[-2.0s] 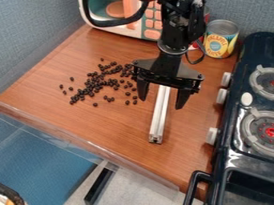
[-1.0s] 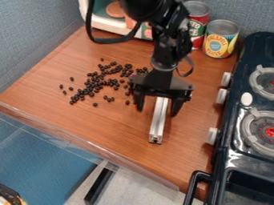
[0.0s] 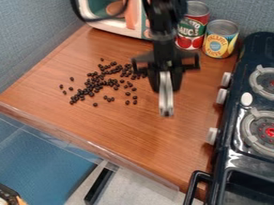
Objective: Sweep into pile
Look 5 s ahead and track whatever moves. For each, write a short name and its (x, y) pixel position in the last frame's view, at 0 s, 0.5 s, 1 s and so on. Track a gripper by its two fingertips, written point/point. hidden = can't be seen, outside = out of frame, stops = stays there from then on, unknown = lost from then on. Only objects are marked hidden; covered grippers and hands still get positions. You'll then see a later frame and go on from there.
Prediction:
silver metal bar: (165, 80) (119, 63) (79, 55) (52, 64) (54, 87) (63, 98) (71, 95) (78, 89) (90, 89) (103, 88) (118, 86)
black beans: (109, 81) (109, 81) (109, 81) (109, 81) (109, 81) (109, 81) (110, 81) (111, 80) (114, 78) (120, 77) (126, 75)
black robot gripper: (156, 92)/(176, 90) (110, 76)/(129, 74) (71, 67)/(90, 66) (47, 78)/(64, 71) (48, 98)/(63, 91) (56, 108)/(71, 101) (63, 105)/(79, 97) (71, 98)/(86, 91) (82, 98)/(97, 90) (96, 96)/(111, 88) (112, 93)/(126, 85)

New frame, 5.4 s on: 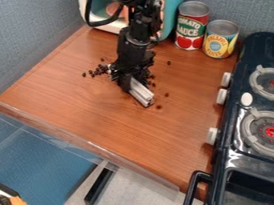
silver metal bar: (130, 84) (148, 86) (152, 76) (108, 64) (69, 65) (66, 72) (84, 76) (94, 75) (104, 73) (122, 72) (135, 73)
black beans: (131, 74) (137, 74) (141, 75) (142, 75) (142, 75) (142, 75) (142, 75) (143, 74) (145, 74) (149, 74) (152, 74)
black robot gripper: (125, 91)/(138, 83) (143, 94)/(156, 85) (146, 85)/(159, 77) (103, 76)/(118, 68) (63, 77)/(79, 72) (58, 83)/(75, 82) (76, 86)/(93, 86) (86, 84)/(103, 84) (96, 82)/(113, 82) (113, 81)/(130, 81) (126, 82)/(143, 83)

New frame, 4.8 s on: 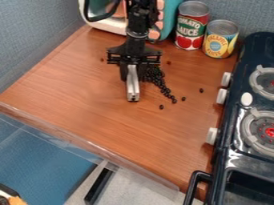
silver metal bar: (132, 72) (137, 73) (114, 53) (89, 52) (85, 68) (99, 66) (112, 64) (120, 63) (124, 64) (133, 65) (142, 69)
black beans: (151, 74) (153, 74) (153, 74) (153, 74) (153, 74) (154, 74) (154, 74) (154, 74) (155, 74) (157, 75) (161, 75)
black robot gripper: (124, 81)/(141, 81) (129, 82)/(146, 83) (106, 64)/(124, 62) (82, 63)/(99, 62) (77, 78)/(94, 77) (91, 75)/(107, 75) (104, 71)/(120, 73) (112, 70)/(127, 72) (115, 71)/(130, 73) (125, 73)/(140, 75) (134, 76)/(150, 79)

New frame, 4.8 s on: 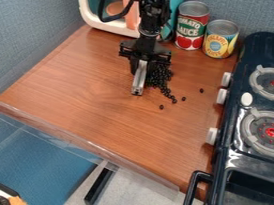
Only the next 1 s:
silver metal bar: (142, 67) (143, 71) (128, 60)
black robot gripper: (134, 74)/(149, 77) (135, 79)/(151, 81) (120, 69)/(137, 71)

